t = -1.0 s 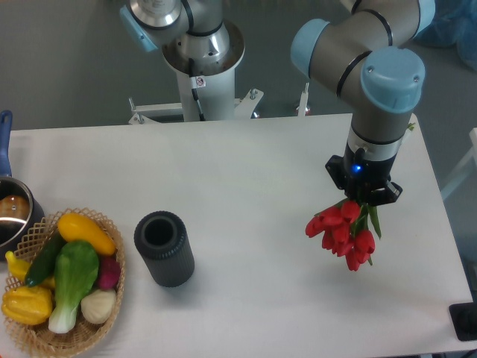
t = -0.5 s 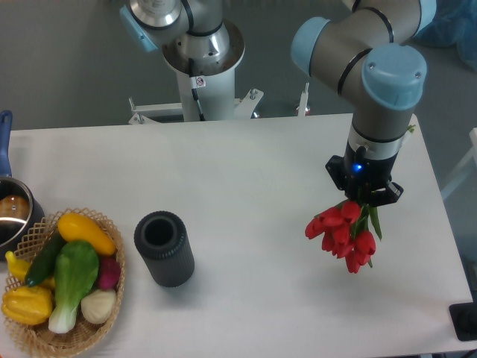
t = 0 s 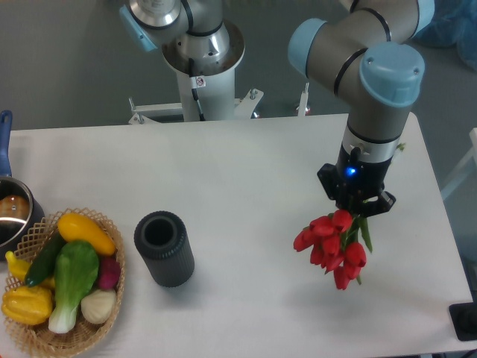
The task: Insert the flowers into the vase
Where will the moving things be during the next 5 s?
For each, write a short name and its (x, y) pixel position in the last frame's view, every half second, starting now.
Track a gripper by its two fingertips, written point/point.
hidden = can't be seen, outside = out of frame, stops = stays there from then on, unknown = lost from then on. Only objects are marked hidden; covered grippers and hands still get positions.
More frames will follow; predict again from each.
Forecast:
red tulip bouquet: (340, 237) (311, 226) (283, 214) (258, 208) (250, 196) (233, 175) (201, 170) (177, 176) (167, 190) (161, 212) (152, 228)
gripper: (346, 219)/(346, 219) (327, 222)/(327, 222) (290, 200)/(290, 200) (267, 198)/(267, 198) (261, 190)/(261, 190) (238, 172)/(235, 170) (200, 167)/(197, 163) (182, 170)/(179, 166) (170, 186)/(167, 181) (169, 210)/(165, 204) (164, 225)/(158, 215)

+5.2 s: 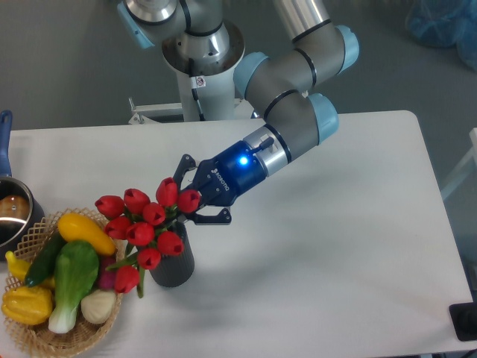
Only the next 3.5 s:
red tulip bouquet: (148, 232) (148, 240) (155, 236) (161, 232) (167, 228) stops
dark ribbed cylindrical vase: (165, 248) (174, 250) (178, 249) (181, 248) stops
gripper: (164, 227)/(157, 216) (167, 234)/(153, 213) (184, 241)/(155, 197) (198, 240)/(167, 197) (212, 240)/(179, 198) (217, 243)/(185, 205) (232, 241)/(199, 205) (304, 215)/(265, 188)

